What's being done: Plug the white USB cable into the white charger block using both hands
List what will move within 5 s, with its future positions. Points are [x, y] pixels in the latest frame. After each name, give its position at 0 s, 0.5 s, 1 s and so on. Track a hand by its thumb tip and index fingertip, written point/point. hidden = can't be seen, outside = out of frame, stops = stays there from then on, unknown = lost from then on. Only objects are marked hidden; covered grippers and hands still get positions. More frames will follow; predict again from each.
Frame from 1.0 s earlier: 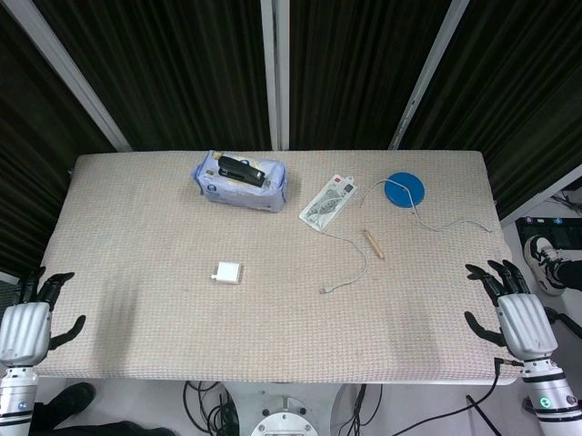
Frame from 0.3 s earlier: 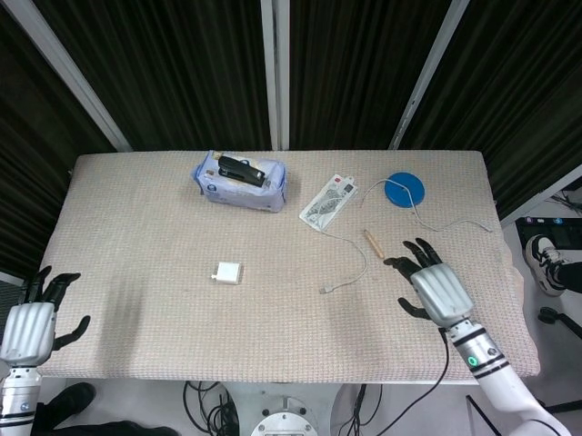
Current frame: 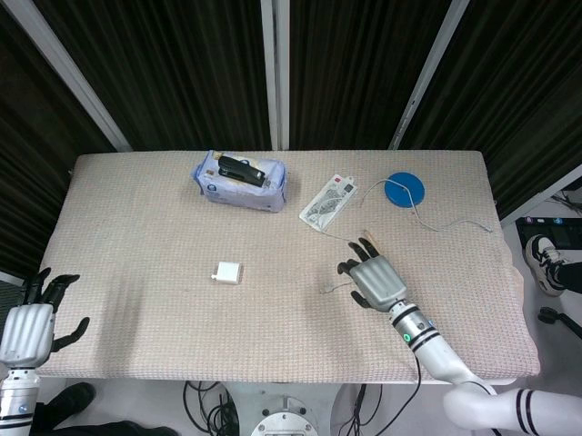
white USB cable: [382, 223] [382, 223] [382, 223] [382, 223] [382, 223] [382, 223] [384, 220] [389, 216] stops
left robot hand: [87, 319]/[78, 276] [89, 321]/[80, 279] [90, 321]/[82, 279] [90, 321]/[82, 279] [90, 321]/[82, 279] [97, 318]/[91, 276] [134, 303]/[137, 263] [191, 288]/[202, 253] [216, 284]/[227, 257] [222, 282]/[230, 259] [226, 281]/[233, 259]
right robot hand: [353, 292]/[339, 272] [329, 294]/[319, 280] [326, 292]/[318, 282] [327, 292]/[320, 283] [328, 292]/[322, 284] [331, 290]/[325, 283] [342, 278]/[336, 269] [358, 260]/[354, 250] [366, 257]/[362, 248] stops

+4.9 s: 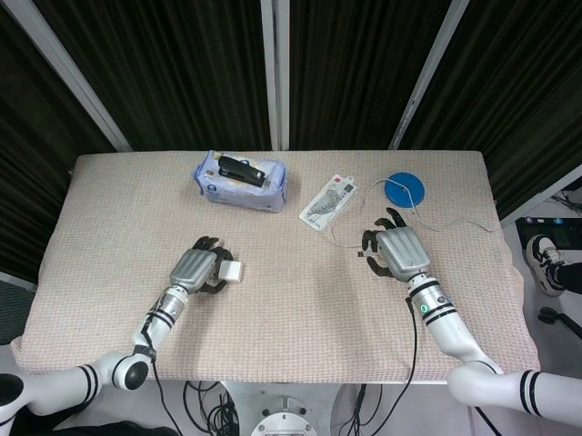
white USB cable: [391, 216] [391, 216] [382, 218] [371, 217] [366, 215] [365, 215] [364, 215] stops
white charger block: [230, 271] [235, 267] [241, 257] [249, 249] [254, 249] [258, 251] [259, 251] [260, 251] [259, 248] [256, 250] [254, 251]
left robot hand: [225, 282]/[232, 260] [230, 278]/[236, 256] [238, 270]/[242, 246] [245, 263]/[249, 238] [251, 263]/[254, 238] [253, 263]/[257, 238] [256, 263]/[258, 238] stops
right robot hand: [368, 258]/[365, 249] [368, 258]/[365, 250] [335, 263]/[331, 255] [302, 259]/[298, 250] [289, 253]/[285, 245] [284, 252]/[280, 244] [280, 252]/[276, 244] [278, 253]/[274, 244] [276, 251]/[272, 243] [272, 252]/[268, 245] [270, 253]/[266, 245]

